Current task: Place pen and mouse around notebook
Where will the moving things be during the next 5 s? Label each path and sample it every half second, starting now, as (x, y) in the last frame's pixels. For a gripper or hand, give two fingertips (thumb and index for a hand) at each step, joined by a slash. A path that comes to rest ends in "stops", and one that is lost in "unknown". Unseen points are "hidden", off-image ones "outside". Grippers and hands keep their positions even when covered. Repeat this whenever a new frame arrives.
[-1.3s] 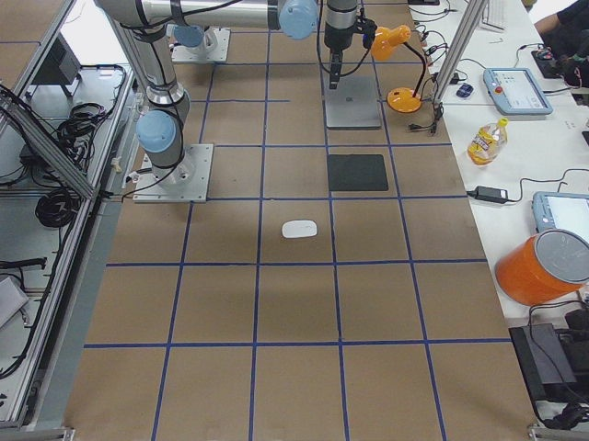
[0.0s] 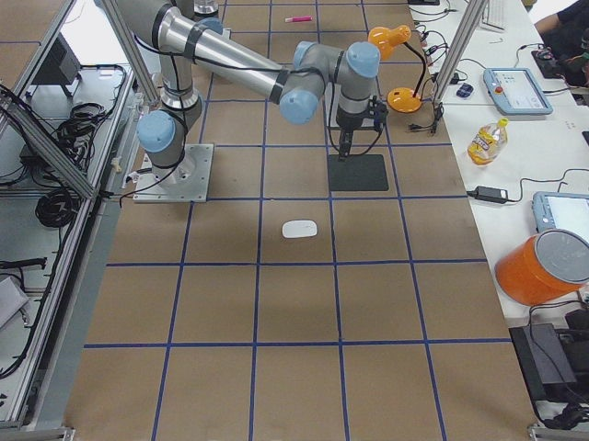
white computer mouse: (299, 229) (299, 229) (299, 229) (299, 229) (314, 216) (339, 194) (353, 178) (359, 170) stops
pink pen: (298, 19) (298, 19) (298, 19) (299, 19) (299, 19) (298, 18) (295, 40) (291, 67) (293, 83) (296, 91) (299, 98)
right gripper: (341, 162)/(341, 155) (322, 206)/(322, 198) (307, 238)/(307, 228) (303, 239)/(303, 226) (317, 226)/(317, 212) (342, 203)/(342, 190) (356, 188)/(356, 175) (362, 179)/(362, 166) (359, 166)/(359, 154) (348, 138)/(348, 129) (336, 111)/(336, 105)
left gripper: outside outside (299, 21)/(299, 16) (300, 22)/(298, 17) (300, 21)/(297, 17) (300, 20)/(296, 17) (298, 40)/(293, 38) (295, 65)/(289, 64) (296, 81)/(290, 81) (299, 89)/(294, 89) (302, 96)/(296, 96)

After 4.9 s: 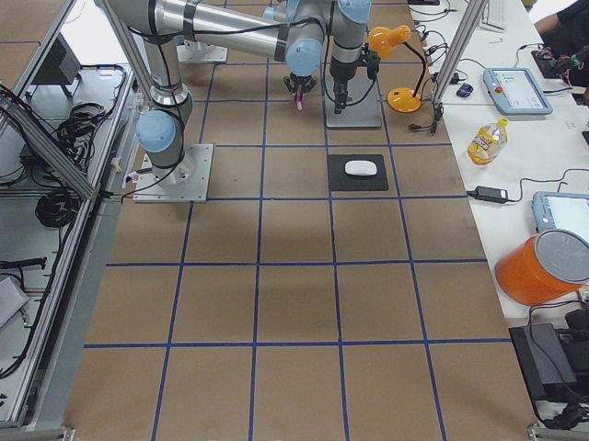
right gripper: (338, 114)/(338, 107) (329, 96)/(329, 90) (324, 80)/(324, 74) stops
person's hand: (556, 62)/(551, 69) (557, 62)/(553, 69) (559, 62)/(556, 69) outside outside outside outside (559, 39)/(549, 45) outside outside outside

